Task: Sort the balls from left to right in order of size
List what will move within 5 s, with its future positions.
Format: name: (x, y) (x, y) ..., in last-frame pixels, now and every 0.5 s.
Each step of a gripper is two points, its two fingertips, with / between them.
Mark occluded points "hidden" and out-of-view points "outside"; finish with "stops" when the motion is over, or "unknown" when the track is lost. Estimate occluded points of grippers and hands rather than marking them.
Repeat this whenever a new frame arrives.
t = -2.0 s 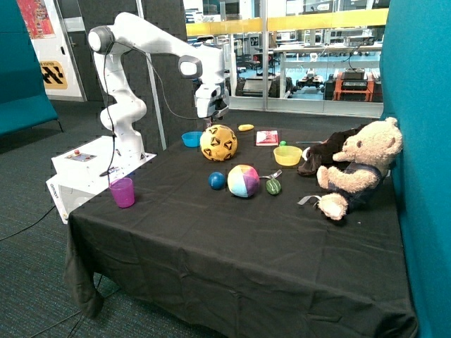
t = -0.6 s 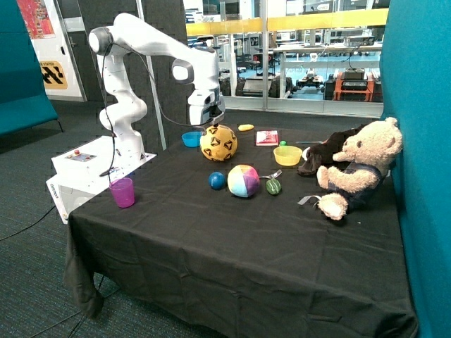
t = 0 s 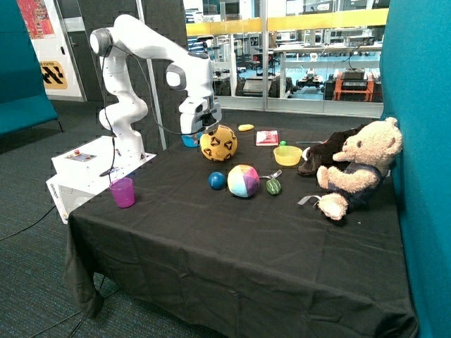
gripper: (200, 142)/(209, 137) (196, 152)/(206, 146) (197, 163)/(207, 156) (201, 168)/(210, 161) (206, 171)/(215, 164) (210, 174)/(218, 167) (211, 178)/(219, 171) (211, 182)/(219, 174) (213, 183)/(220, 176) (217, 180)/(217, 180) (217, 178)/(218, 177)

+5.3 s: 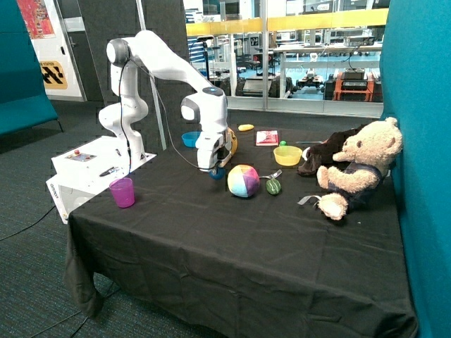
small blue ball: (217, 171) (210, 165) (200, 165) (194, 168) (187, 170) (188, 174) (188, 177) stops
gripper: (217, 171)/(217, 171) (211, 165)/(211, 165) (202, 165)/(202, 164) (192, 166)/(193, 166) (188, 169)/(188, 169) (187, 175)/(187, 174) (187, 179)/(188, 178) (188, 180)/(191, 177) (184, 181)/(190, 175) (183, 176)/(190, 170) (188, 169)/(195, 162)

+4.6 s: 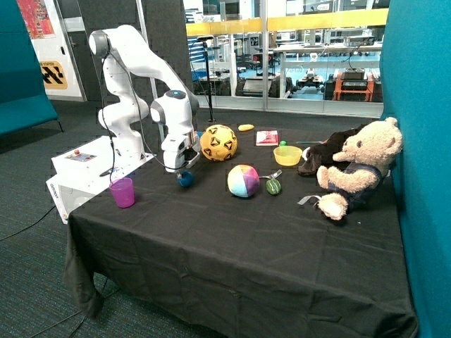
gripper: (183, 175)/(190, 168) (190, 167)/(197, 160) (200, 161)/(208, 155) (207, 162)/(217, 157) (219, 162)/(230, 156) (228, 164)/(239, 158) (233, 167)/(244, 162) (232, 173)/(244, 167) (235, 179)/(246, 173) (237, 184)/(248, 178) (239, 183)/(246, 179)

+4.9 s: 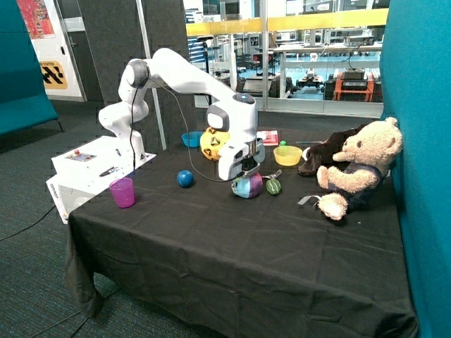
multicoloured soft ball: (247, 183) (245, 182) (236, 167) (228, 160) (221, 153) (214, 150) (207, 150) (202, 153) (198, 156) stops
gripper: (238, 184)/(248, 178) (241, 180)/(241, 180) (234, 166)/(234, 166) (228, 156)/(228, 156) (220, 151)/(220, 151) (212, 149)/(212, 149) (206, 149)/(206, 149) (199, 152)/(199, 152) (196, 155)/(196, 155) stops

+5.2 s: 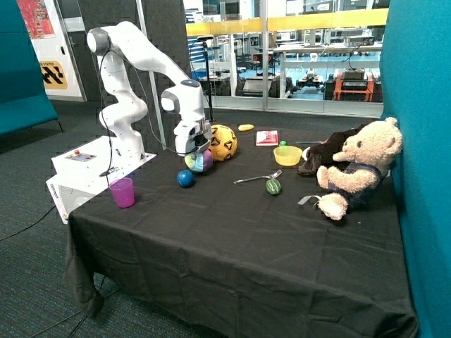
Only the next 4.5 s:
gripper: (197, 158)/(197, 158) (197, 159)/(198, 158) (195, 160)/(199, 157) (194, 160)/(198, 157) (193, 161)/(199, 156) (193, 160)/(199, 156) (192, 160)/(200, 155) (193, 155)/(201, 150) (194, 148)/(202, 142) (195, 137)/(202, 132)

